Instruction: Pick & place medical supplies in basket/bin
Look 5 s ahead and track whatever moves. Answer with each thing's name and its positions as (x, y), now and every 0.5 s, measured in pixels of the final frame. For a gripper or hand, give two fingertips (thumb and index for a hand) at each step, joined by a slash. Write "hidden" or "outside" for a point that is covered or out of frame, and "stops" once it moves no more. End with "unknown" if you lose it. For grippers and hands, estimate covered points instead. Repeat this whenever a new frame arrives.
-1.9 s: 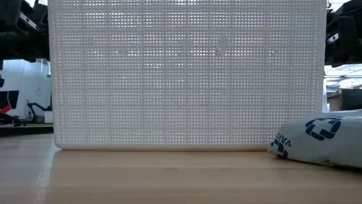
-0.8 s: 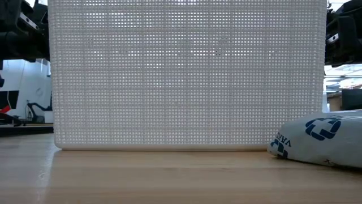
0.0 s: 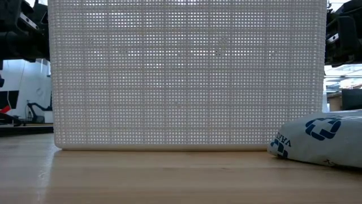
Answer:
right gripper: (286, 57)/(274, 57) (286, 48)/(274, 48) (271, 40)/(257, 40) (274, 33)/(259, 33) (277, 27)/(260, 27) outside outside outside outside outside outside

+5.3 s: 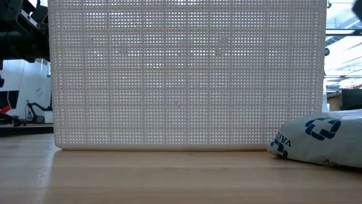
right gripper: outside outside outside (226, 65)/(219, 65) (227, 98)/(219, 97) (226, 103)/(217, 101) outside outside outside outside outside

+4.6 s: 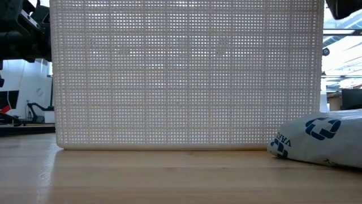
white soft package with blue logos: (327, 139) (327, 138) (329, 138) (337, 134) hidden hidden hidden (218, 79) (221, 93) (223, 99) (218, 105)
right gripper: outside outside outside outside outside outside outside (226, 76)/(201, 71) (226, 84)/(203, 79) (223, 85)/(198, 80) (221, 85)/(192, 80)

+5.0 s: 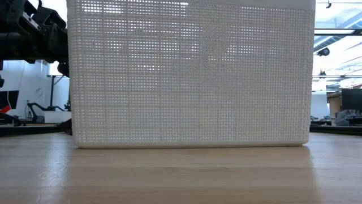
white soft package with blue logos: (218, 105) (209, 109) (204, 111) stops
left gripper: (85, 48)/(96, 48) (85, 48)/(96, 48) (85, 48)/(96, 48) (85, 48)/(96, 48) (85, 49)/(96, 49) (90, 36)/(101, 37) (93, 25)/(105, 27) outside outside outside outside
right gripper: (221, 85)/(192, 80) (223, 65)/(184, 62) outside outside outside outside (283, 31)/(269, 31) (283, 31)/(269, 31) (283, 32)/(269, 32) (283, 34)/(269, 34) (283, 35)/(269, 35)

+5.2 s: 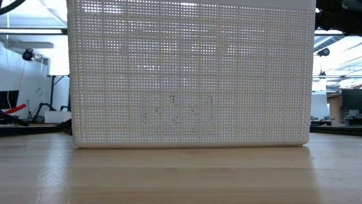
left gripper: outside outside outside outside outside outside (113, 9)/(130, 9) (113, 11)/(132, 11) (110, 10)/(130, 10) (112, 16)/(132, 16) (119, 25)/(139, 25)
right gripper: (283, 35)/(269, 35) (283, 35)/(269, 35) (283, 35)/(269, 35) (283, 35)/(269, 35) (283, 35)/(269, 35) (283, 35)/(269, 35) (283, 35)/(269, 35) (283, 34)/(269, 34) (281, 29)/(266, 29) (271, 23)/(256, 23) (266, 37)/(252, 37)

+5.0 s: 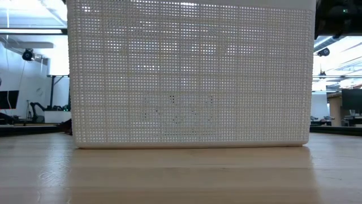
left gripper: (119, 25)/(139, 25) (126, 34)/(144, 34) (133, 42)/(150, 42) (137, 46)/(156, 46) (140, 48)/(160, 48) (143, 50)/(165, 49) (144, 51)/(167, 50) (144, 51)/(166, 50) (141, 51)/(163, 50) (137, 51)/(160, 50) (136, 51)/(158, 50)
right gripper: (266, 37)/(252, 37) (271, 51)/(256, 51) (275, 65)/(261, 65) (277, 73)/(263, 73) (277, 75)/(263, 75) (277, 78)/(263, 78) stops
human hand: outside outside outside outside outside outside outside outside (233, 6)/(212, 44) (309, 22)/(265, 79) (352, 33)/(315, 95)

